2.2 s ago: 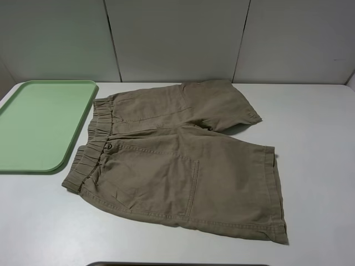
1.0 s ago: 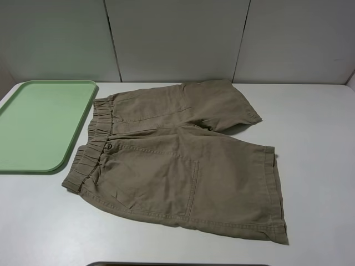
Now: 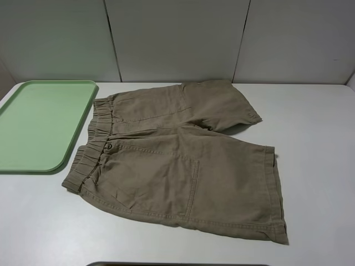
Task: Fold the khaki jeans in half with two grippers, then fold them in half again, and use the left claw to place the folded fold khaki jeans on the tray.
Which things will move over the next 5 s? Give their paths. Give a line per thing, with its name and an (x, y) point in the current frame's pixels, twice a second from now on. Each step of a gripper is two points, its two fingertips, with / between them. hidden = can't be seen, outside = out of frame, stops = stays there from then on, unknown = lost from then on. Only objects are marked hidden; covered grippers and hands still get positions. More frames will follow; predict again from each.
left gripper: outside outside outside outside outside (8, 167)/(0, 227) (7, 157)/(0, 219) (36, 175)/(13, 234) (60, 174)/(40, 229) (76, 164)/(59, 217) (73, 156)/(68, 200)
right gripper: outside outside outside outside (338, 208)/(354, 265) (320, 168)/(313, 232) (313, 168)/(307, 232) (317, 179)/(312, 241) (296, 173)/(289, 232) (274, 178)/(272, 235) (269, 185)/(267, 239)

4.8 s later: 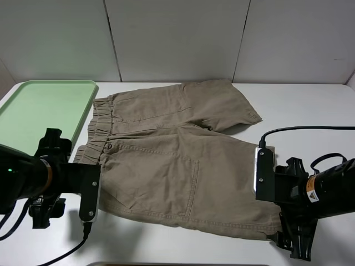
khaki jeans: (181, 158) (181, 158) (180, 158) (180, 158) (180, 158) (180, 157) (179, 158) (178, 157) (176, 154) (174, 139) (168, 115)
left gripper: (71, 155)/(65, 202) (76, 156)/(73, 198) (79, 158)/(75, 199) (80, 162)/(72, 206) (81, 166)/(67, 211) (85, 171)/(74, 203) (85, 178)/(80, 192) (85, 182)/(82, 188) (90, 171)/(89, 176) (87, 147)/(87, 153) (67, 119)/(68, 124)
right gripper: (270, 182)/(267, 237) (267, 194)/(266, 238) (262, 210)/(260, 222) (260, 213)/(259, 221) (257, 212)/(256, 218) (256, 211)/(254, 216) (256, 210)/(254, 216) (255, 203)/(254, 209) (256, 182)/(254, 188) (248, 145)/(246, 150) (254, 104)/(252, 111)

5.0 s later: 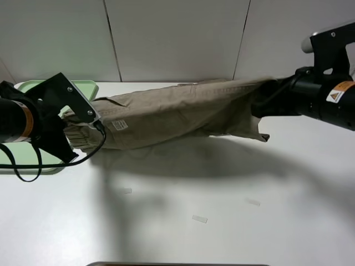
khaki jeans: (168, 115) (159, 104) (156, 105) (160, 106) (166, 110) (166, 117) stops
left gripper: (67, 119)/(68, 124) (52, 94)/(53, 99) (53, 87)/(54, 92) (69, 86)/(70, 93) (67, 87)/(72, 102) (56, 79)/(62, 92) (59, 74)/(63, 88) outside outside outside outside
right gripper: (254, 104)/(252, 111) (227, 80)/(227, 85) (216, 79)/(216, 84) (221, 82)/(221, 88) (228, 58)/(226, 74) (230, 47)/(229, 69) (236, 38)/(239, 61) (249, 13)/(259, 40) (254, 6)/(268, 35) (254, 8)/(268, 37) (254, 11)/(268, 39)

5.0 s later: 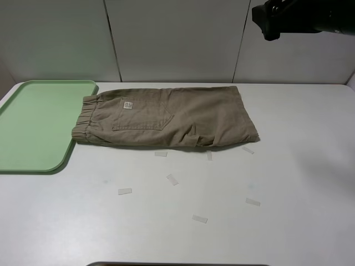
right gripper: (254, 11)/(268, 39) (254, 11)/(268, 39) (254, 11)/(268, 39) (253, 12)/(268, 40) (252, 18)/(268, 44) (245, 37)/(260, 58) (236, 67)/(250, 81) (228, 90)/(241, 100) (227, 97)/(239, 103) (231, 95)/(247, 97) (227, 99)/(260, 101)

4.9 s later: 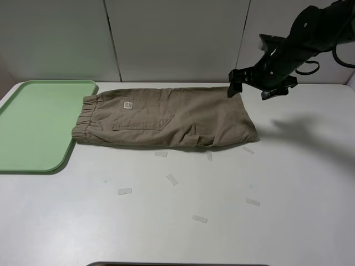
khaki jeans: (166, 117) (166, 117) (166, 117) (166, 117) (165, 119) (171, 130) (209, 144) (237, 149) (210, 145) (192, 147) (190, 145)
right gripper: (229, 96)/(263, 99) (225, 105)/(255, 107) (224, 108)/(252, 110) (216, 112)/(243, 112) (224, 117)/(227, 120) (235, 136)/(238, 138) (274, 145)/(277, 148) (301, 134)/(305, 136) (240, 105)/(243, 106) (192, 115)/(195, 116) (169, 112)/(186, 112)

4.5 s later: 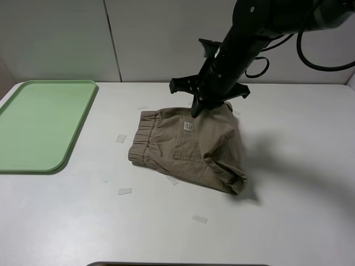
khaki jeans: (192, 147) (190, 145) (187, 144) stops
right gripper: (192, 115)/(196, 116) (170, 112)/(186, 112) (147, 108)/(177, 107) (158, 102)/(191, 101) (213, 93)/(237, 93) (273, 87)/(288, 88) (341, 94)/(354, 99) outside outside outside outside

